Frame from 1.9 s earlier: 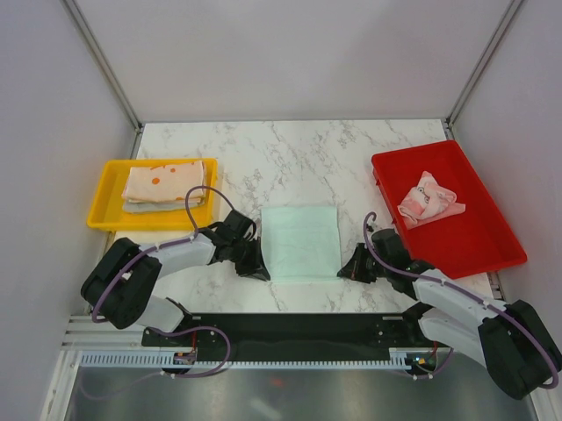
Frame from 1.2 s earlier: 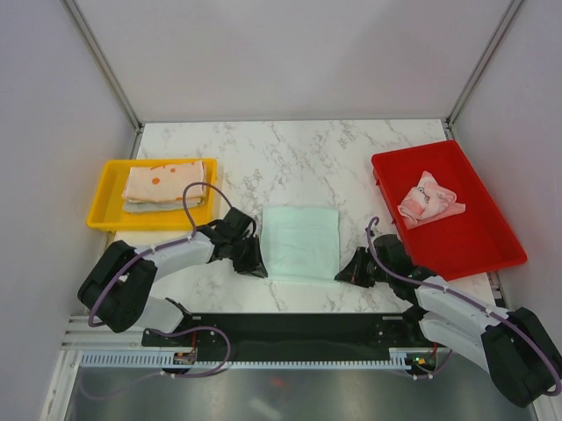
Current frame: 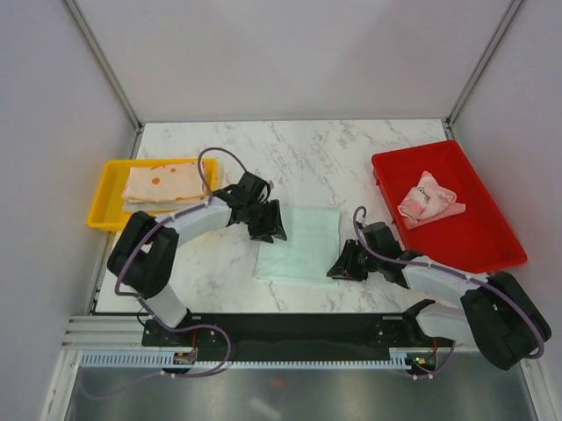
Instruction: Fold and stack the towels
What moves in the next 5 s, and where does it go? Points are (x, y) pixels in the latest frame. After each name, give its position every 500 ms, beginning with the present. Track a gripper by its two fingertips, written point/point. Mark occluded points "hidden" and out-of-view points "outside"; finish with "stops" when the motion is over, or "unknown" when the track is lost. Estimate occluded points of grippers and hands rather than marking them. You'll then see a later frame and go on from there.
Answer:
mint green towel: (300, 245) (301, 244) (302, 243) (303, 243) (305, 242) (305, 242) (304, 242) (304, 241) (306, 236) (311, 231) (313, 232)
robot's left gripper: (273, 240)/(285, 238) (272, 213)/(284, 210) (274, 214)/(285, 211) (281, 189)/(294, 189) (269, 202)/(282, 204) (273, 203)/(281, 205) (272, 204)/(274, 205) (272, 203)/(272, 203) (272, 196)/(272, 196) (268, 195)/(268, 195) (271, 198)/(276, 199)
robot's right gripper: (328, 274)/(332, 275) (322, 217)/(325, 217) (333, 214)/(336, 215) (326, 201)/(338, 200) (334, 206)/(346, 205) (337, 212)/(343, 211) (339, 209)/(344, 208) (340, 209)/(340, 209) (342, 197)/(342, 197) (347, 198)/(347, 198) (348, 205)/(348, 205)

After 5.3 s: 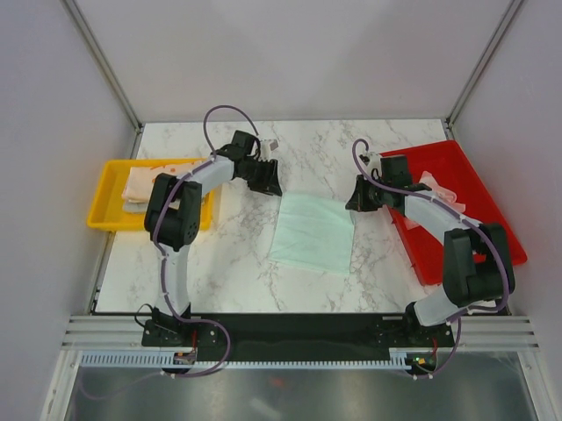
mint green towel: (313, 233) (313, 234) (313, 234) (312, 231) (310, 234) (308, 241) (308, 244) stops
robot's left gripper: (274, 194)/(282, 195) (280, 192)/(287, 193) (289, 195)/(289, 195) (285, 186)/(285, 186) (279, 199)/(279, 199) (276, 220)/(276, 220) (274, 241)/(274, 241) (271, 240)/(271, 240) (264, 243)/(273, 245) (278, 229)/(288, 230) (271, 235)/(284, 236)
robot's right gripper: (348, 206)/(348, 206) (349, 206)/(349, 206) (349, 207)/(349, 207) (352, 204)/(352, 204) (350, 211)/(350, 211) (348, 234)/(348, 234) (346, 253)/(346, 253) (343, 258)/(343, 258) (343, 264)/(349, 265) (333, 243)/(337, 244) (339, 256)/(343, 257)

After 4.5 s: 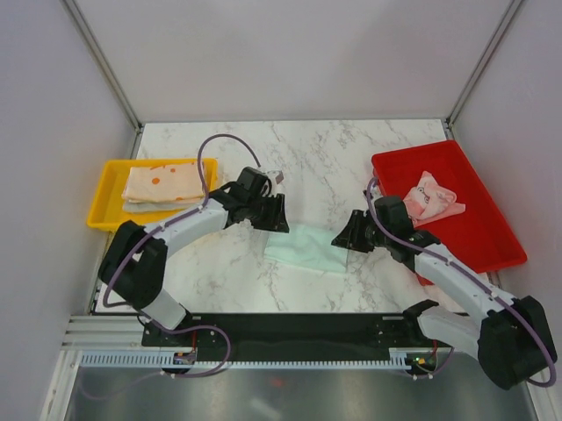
mint green towel: (307, 247) (307, 247) (306, 248) (308, 248) (308, 248) (308, 244) (309, 244) (310, 245) (302, 237) (277, 218) (229, 188)
robot's left gripper: (278, 229)/(288, 230) (271, 235)/(284, 236) (269, 248)/(281, 248) (265, 247)/(279, 245) (275, 234)/(287, 233) (268, 220)/(285, 219) (261, 242)/(279, 240) (272, 239)/(285, 237) (281, 241)/(281, 241) (244, 202)/(244, 202) (199, 170)/(199, 170)
robot's right gripper: (333, 243)/(337, 244) (339, 256)/(343, 257) (326, 255)/(330, 256) (335, 262)/(340, 263) (340, 240)/(345, 241) (341, 231)/(346, 231) (341, 257)/(345, 258) (342, 255)/(345, 256) (335, 244)/(355, 246) (334, 231)/(355, 233) (332, 232)/(354, 235)

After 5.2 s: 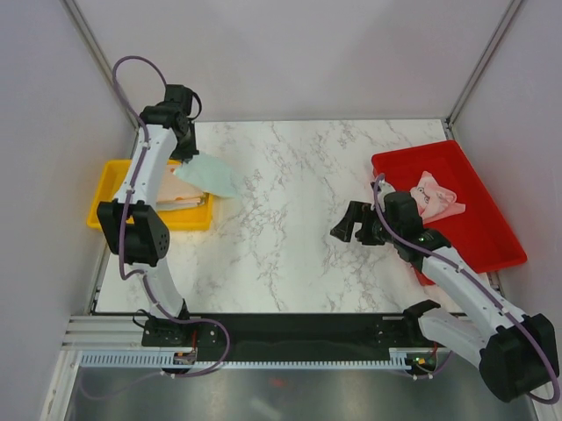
mint green towel: (209, 175) (186, 175) (173, 177) (170, 180) stops
pink bunny towel: (429, 202) (429, 202) (429, 202) (429, 202) (429, 202) (431, 206) (384, 214) (317, 223) (315, 240) stops
robot's left gripper: (185, 161)/(185, 161) (154, 162)/(154, 162) (133, 178)/(142, 176) (141, 164)/(155, 159) (140, 189)/(158, 181) (203, 172)/(223, 166) (228, 178)/(245, 175) (229, 199)/(246, 194) (255, 189)/(272, 186) (281, 192)/(292, 187) (287, 234)/(293, 231)
robot's right gripper: (332, 232)/(354, 234) (328, 228)/(350, 230) (327, 231)/(349, 233) (328, 226)/(351, 228) (373, 161)/(399, 174) (421, 196)/(442, 214) (402, 155)/(402, 155) (313, 246)/(313, 246) (320, 222)/(334, 219) (317, 217)/(329, 214) (320, 221)/(327, 219)

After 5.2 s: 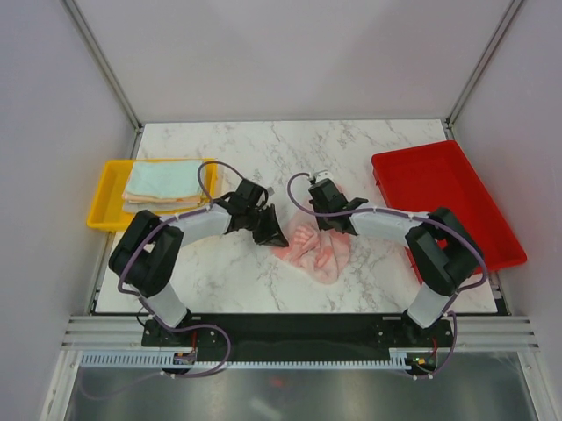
pink bunny towel: (317, 239) (328, 234) (315, 240) (307, 243) (307, 244) (307, 245) (307, 245) (307, 245) (306, 246) stops
robot's left gripper: (287, 244)/(287, 244) (281, 252)/(281, 252) (260, 261)/(260, 261) (241, 266)/(254, 263) (288, 179)/(302, 180) (296, 189)/(308, 192) (308, 191)/(308, 191) (308, 191)/(308, 191) (307, 192)/(307, 192) (294, 200)/(294, 200) (283, 219)/(283, 219)
robot's right gripper: (324, 220)/(324, 220) (349, 213)/(349, 213) (346, 220)/(346, 220) (343, 215)/(348, 216) (349, 206)/(359, 207) (356, 211)/(368, 214) (362, 223)/(376, 227) (360, 221)/(372, 227) (360, 213)/(360, 213) (356, 208)/(356, 208) (341, 224)/(343, 224)

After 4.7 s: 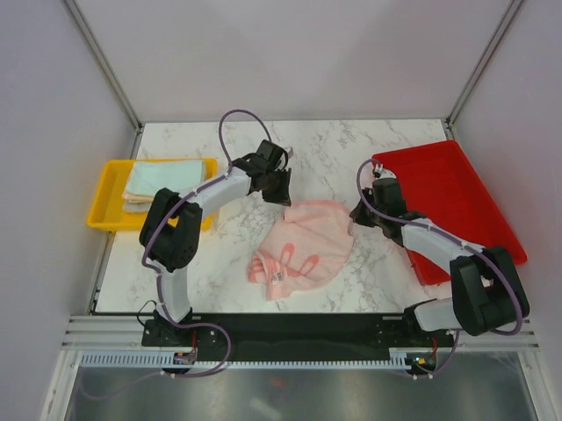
pink bunny towel: (305, 247) (302, 250) (301, 251) (301, 250) (301, 250) (300, 247) (299, 242) (315, 244) (304, 227) (292, 208) (293, 202)
robot's left gripper: (290, 204)/(290, 204) (283, 218)/(283, 218) (283, 217)/(283, 217) (283, 217)/(283, 217) (283, 217)/(283, 217) (283, 214)/(283, 214) (280, 192)/(280, 192) (275, 206)/(275, 206) (276, 167)/(276, 167) (257, 138)/(257, 138) (265, 132)/(265, 132)
robot's right gripper: (351, 215)/(351, 215) (333, 219)/(342, 221) (331, 219)/(340, 224) (333, 213)/(340, 219) (335, 214)/(338, 218) (337, 206)/(337, 206) (345, 200)/(345, 200) (372, 199)/(372, 199) (373, 153)/(373, 153) (319, 145)/(319, 145) (321, 128)/(321, 128)

